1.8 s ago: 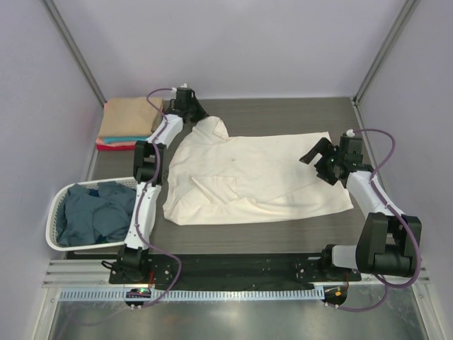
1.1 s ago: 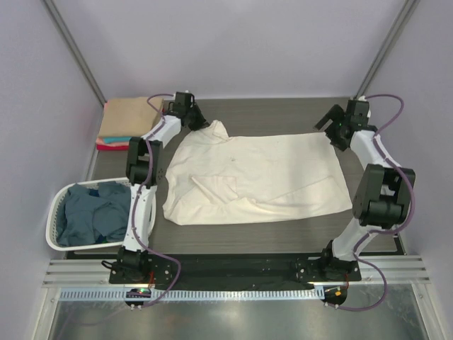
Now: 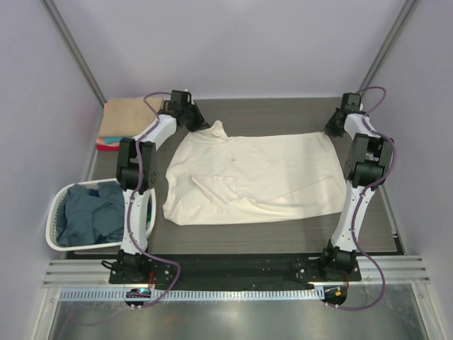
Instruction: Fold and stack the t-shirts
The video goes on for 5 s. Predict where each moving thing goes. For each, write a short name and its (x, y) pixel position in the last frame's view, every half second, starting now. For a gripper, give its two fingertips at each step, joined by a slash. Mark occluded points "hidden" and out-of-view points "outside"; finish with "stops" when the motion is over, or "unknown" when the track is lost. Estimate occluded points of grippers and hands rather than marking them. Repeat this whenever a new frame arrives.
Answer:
cream white t-shirt: (253, 177) (253, 176) (254, 178) (256, 182) (256, 187) (256, 190) (256, 191) (256, 191) (255, 192) stops
robot's left gripper: (210, 126)/(210, 126) (202, 115)/(202, 115) (205, 131)/(205, 131) (199, 143)/(199, 143) (194, 154)/(194, 154) (189, 163)/(189, 163) (177, 187)/(189, 183) (197, 199)/(207, 197) (227, 160)/(235, 157) (234, 137)/(250, 135) (179, 150)/(199, 148)
robot's right gripper: (326, 132)/(326, 132) (325, 130)/(325, 130) (324, 138)/(324, 138) (329, 147)/(329, 147) (333, 155)/(333, 155) (338, 163)/(338, 163) (329, 154)/(346, 170) (294, 167)/(311, 178) (252, 199)/(269, 208) (222, 186)/(244, 191) (232, 148)/(253, 150)

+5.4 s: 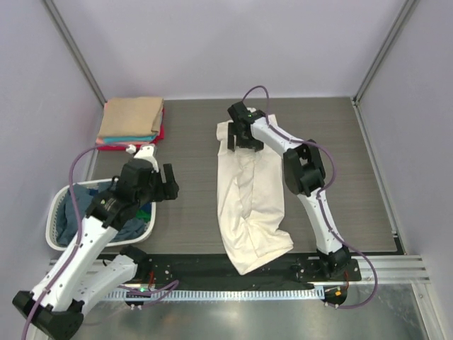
cream white t-shirt: (252, 193) (253, 165) (253, 164) (253, 163) (253, 164) (252, 164) (251, 148) (251, 145) stops
robot's left gripper: (158, 188)/(178, 186) (161, 192)/(181, 191) (197, 208)/(215, 206) (220, 221)/(236, 220) (227, 223)/(235, 222) (234, 226)/(234, 226) (223, 176)/(223, 176) (224, 145)/(224, 145) (223, 137)/(227, 135) (209, 142)/(221, 138) (214, 184)/(226, 181)
robot's right gripper: (235, 149)/(255, 150) (237, 112)/(253, 119) (258, 124)/(280, 131) (276, 211)/(295, 219) (278, 224)/(280, 225) (282, 220)/(283, 220) (279, 175)/(279, 175) (278, 144)/(278, 144) (271, 130)/(285, 138) (277, 132)/(293, 140) (272, 178)/(287, 187)

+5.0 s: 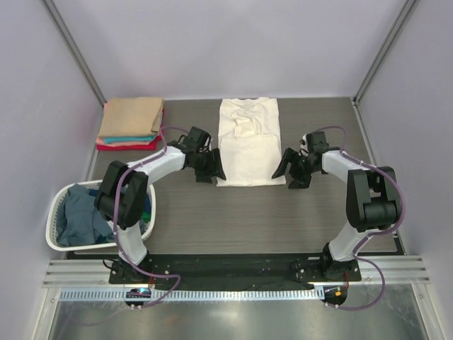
cream white t-shirt: (251, 143) (251, 143) (250, 143) (249, 144) (247, 160) (250, 184) stops
robot's left gripper: (214, 182)/(226, 178) (213, 191)/(224, 187) (220, 186)/(224, 185) (222, 186)/(222, 186) (225, 195)/(225, 195) (219, 198)/(219, 198) (214, 180)/(214, 180) (203, 165)/(218, 159) (195, 177)/(211, 170) (206, 178)/(219, 172) (219, 169)/(223, 168)
robot's right gripper: (273, 177)/(288, 186) (272, 177)/(284, 185) (273, 179)/(282, 184) (278, 183)/(278, 183) (286, 178)/(287, 178) (295, 180)/(295, 180) (286, 166)/(287, 166) (270, 142)/(287, 152) (274, 153)/(292, 163) (267, 159)/(283, 165) (274, 156)/(276, 157)

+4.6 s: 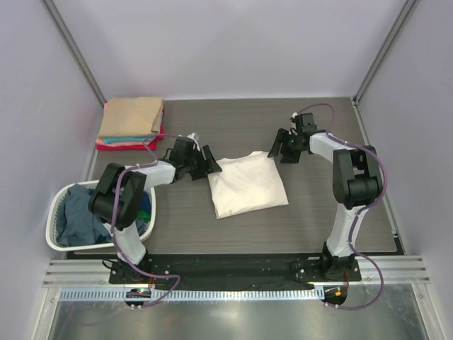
cream white t-shirt: (247, 184) (250, 182) (237, 176) (215, 166) (176, 140) (160, 121) (147, 105) (141, 104) (140, 107) (138, 104) (137, 105)
robot's left gripper: (209, 175)/(221, 170) (222, 169)/(222, 169) (214, 161)/(214, 161) (197, 145)/(197, 145) (169, 114)/(169, 114) (153, 96)/(153, 96) (140, 78)/(140, 78) (127, 74)/(127, 74) (127, 78)/(127, 78) (119, 74)/(119, 74) (117, 76)/(117, 76)
robot's right gripper: (269, 157)/(281, 161) (274, 156)/(275, 157) (278, 168)/(296, 178) (276, 188)/(292, 196) (272, 186)/(287, 194) (271, 185)/(285, 193) (271, 184)/(285, 192) (271, 184)/(285, 192) stops

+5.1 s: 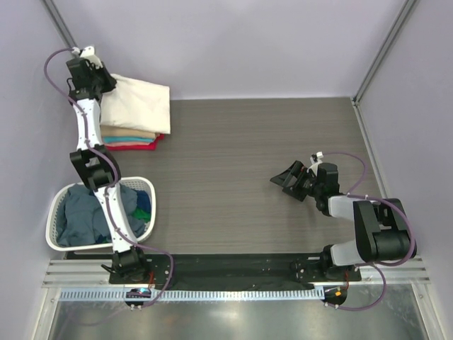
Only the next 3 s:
robot's left gripper: (114, 79)/(114, 79) (89, 97)/(107, 88) (86, 105)/(101, 92) (101, 126)/(109, 113) (105, 131)/(111, 121) (107, 126)/(107, 126) (91, 128)/(102, 111)

